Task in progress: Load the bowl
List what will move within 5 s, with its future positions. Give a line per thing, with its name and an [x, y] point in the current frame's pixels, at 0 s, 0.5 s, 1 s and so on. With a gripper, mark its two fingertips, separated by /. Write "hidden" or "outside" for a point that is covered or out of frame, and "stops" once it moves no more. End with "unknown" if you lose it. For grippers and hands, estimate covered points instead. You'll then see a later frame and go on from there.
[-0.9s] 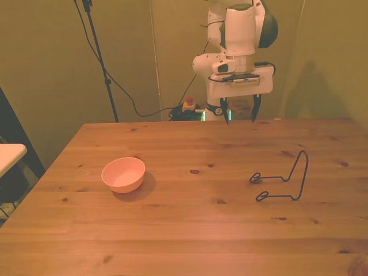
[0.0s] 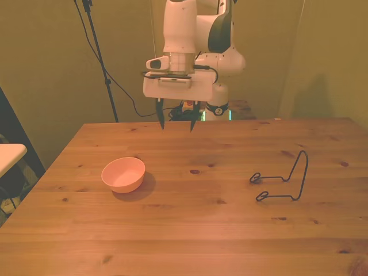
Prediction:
pink plastic bowl: [124, 175] [124, 175] [124, 175] [124, 175] [124, 175] [123, 174] [126, 174] [159, 168] [216, 153] [257, 148] [273, 157]
gripper: [162, 127]/[187, 130] [132, 147]/[157, 153] [131, 171]/[156, 177] [131, 174]/[155, 180] [136, 176]/[150, 180] [140, 177]/[145, 179] [146, 177]/[146, 177] [177, 166]/[177, 166] [232, 140]/[232, 140] [275, 133]/[275, 133] [285, 142]/[285, 142]

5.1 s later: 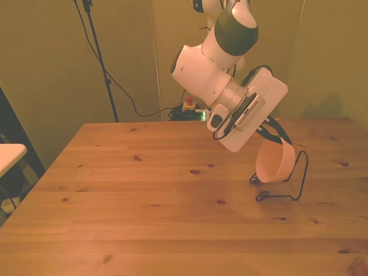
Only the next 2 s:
pink plastic bowl: [275, 159] [283, 166] [282, 174] stops
gripper: [287, 143]/[287, 143] [292, 149]/[292, 149] [292, 157]/[292, 157] [293, 158]/[294, 158] [282, 154]/[292, 144]

